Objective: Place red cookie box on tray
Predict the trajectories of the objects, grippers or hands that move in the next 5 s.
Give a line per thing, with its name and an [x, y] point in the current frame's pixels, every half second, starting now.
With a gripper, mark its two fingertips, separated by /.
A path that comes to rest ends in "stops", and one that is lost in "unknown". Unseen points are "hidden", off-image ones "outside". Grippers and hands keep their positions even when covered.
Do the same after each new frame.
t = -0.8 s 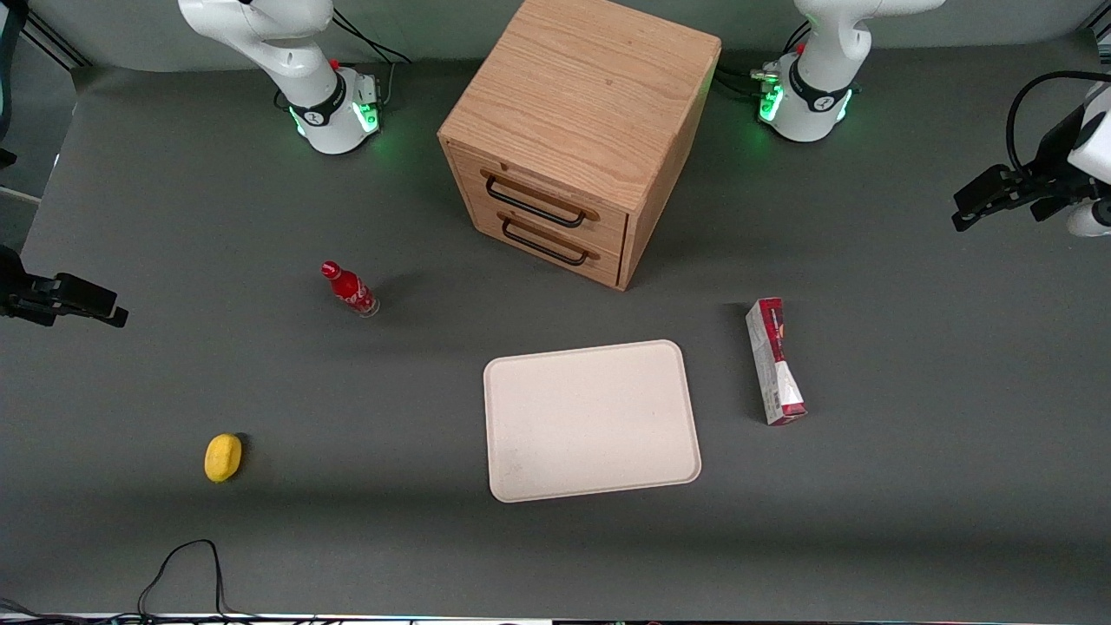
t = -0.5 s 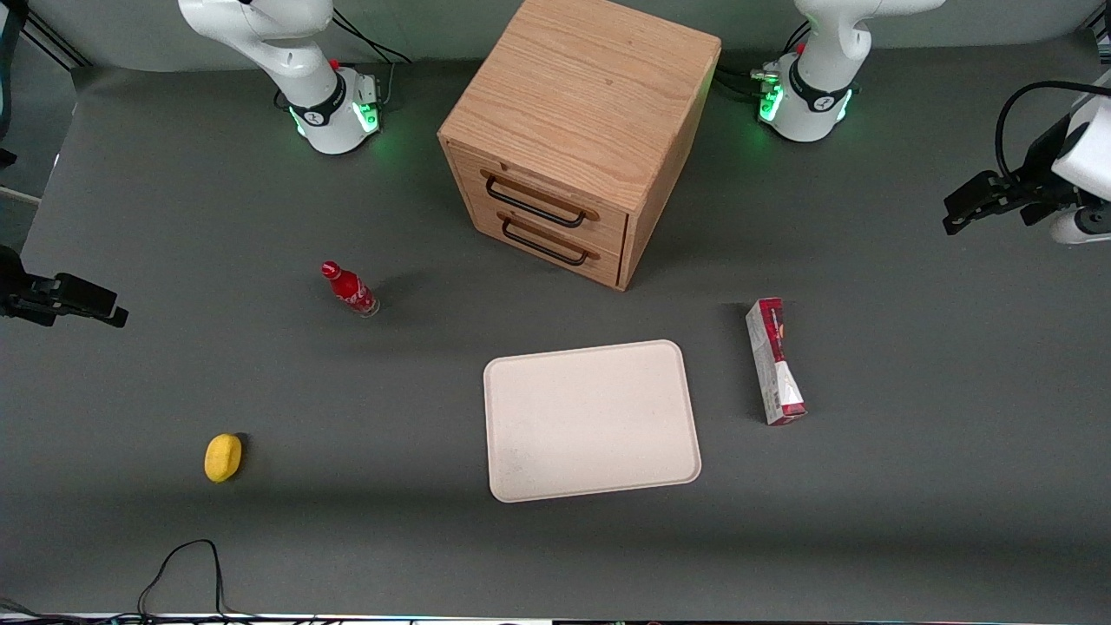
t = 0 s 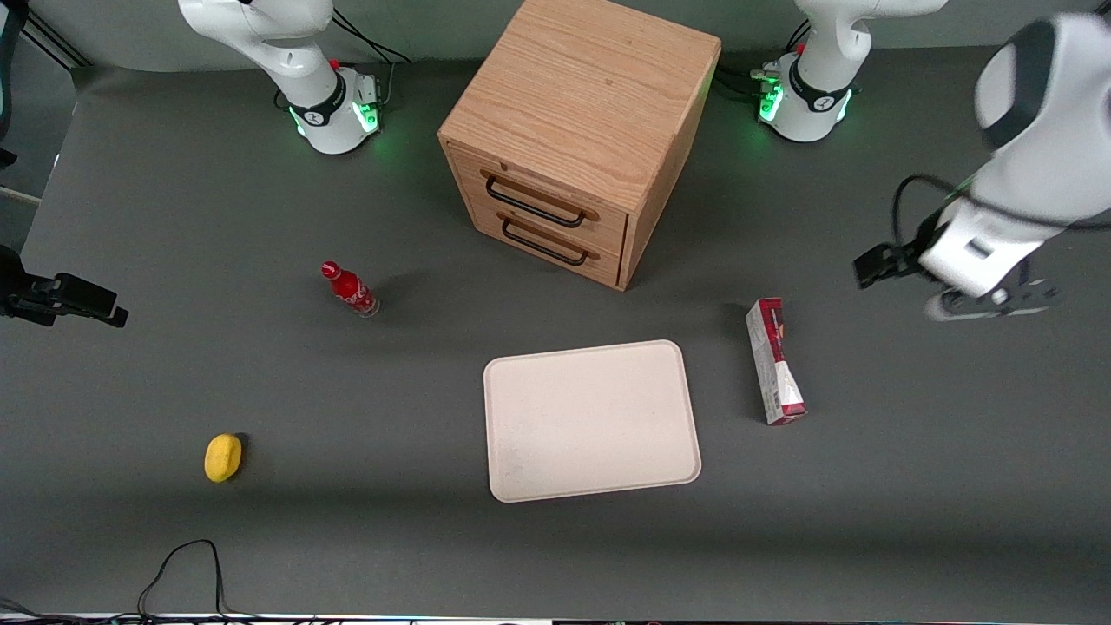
red cookie box: [776, 361] [776, 361] [776, 361] [779, 363] [843, 353] [832, 347] [716, 369] [700, 382] [684, 396] [670, 408] [670, 408]
gripper: [864, 283]/[929, 276] [771, 346]/[823, 337] [749, 362]/[794, 354] [775, 364]/[784, 362] [852, 354]/[854, 354] [837, 344]/[839, 344] [704, 375]/[705, 374] [670, 407]/[671, 407] [671, 410]/[677, 409] [692, 429]/[742, 419] [868, 338]/[938, 329]

